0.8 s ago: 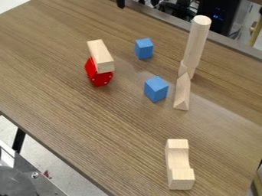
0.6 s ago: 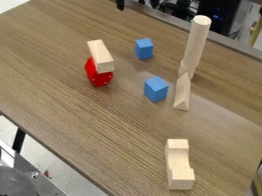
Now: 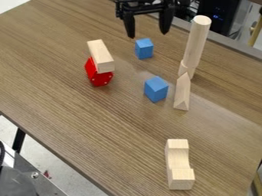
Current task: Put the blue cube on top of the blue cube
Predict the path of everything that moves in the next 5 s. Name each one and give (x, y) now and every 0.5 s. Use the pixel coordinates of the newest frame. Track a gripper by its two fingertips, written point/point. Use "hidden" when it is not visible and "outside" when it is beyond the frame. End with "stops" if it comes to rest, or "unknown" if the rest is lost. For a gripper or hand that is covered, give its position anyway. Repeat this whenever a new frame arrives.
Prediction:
blue cube: (156, 89) (156, 89) (156, 89) (156, 89) (156, 89) (158, 84) (165, 55) (160, 45) (157, 37) (155, 27) (149, 27)
long wooden cylinder: (196, 42) (196, 42) (196, 42) (196, 42) (196, 42) (197, 42) (198, 41) (194, 37) (183, 39) (171, 39) (164, 38)
black robot gripper: (131, 38)/(164, 34) (142, 59)/(176, 57) (148, 77)/(181, 76) (147, 87)/(177, 87) (148, 89)/(174, 88) (149, 86)/(169, 85) (155, 58)/(176, 56) (151, 48)/(172, 46) (148, 40)/(168, 38) (147, 30)/(166, 27) (141, 30)/(160, 27)

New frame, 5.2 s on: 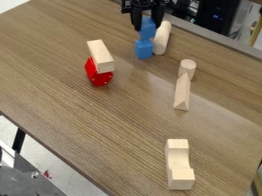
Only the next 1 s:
blue cube: (147, 28) (146, 29) (146, 33)
long wooden cylinder: (162, 38) (168, 39) (167, 39)
black robot gripper: (138, 31)/(157, 29) (138, 32)/(157, 30) (137, 36)/(156, 34)

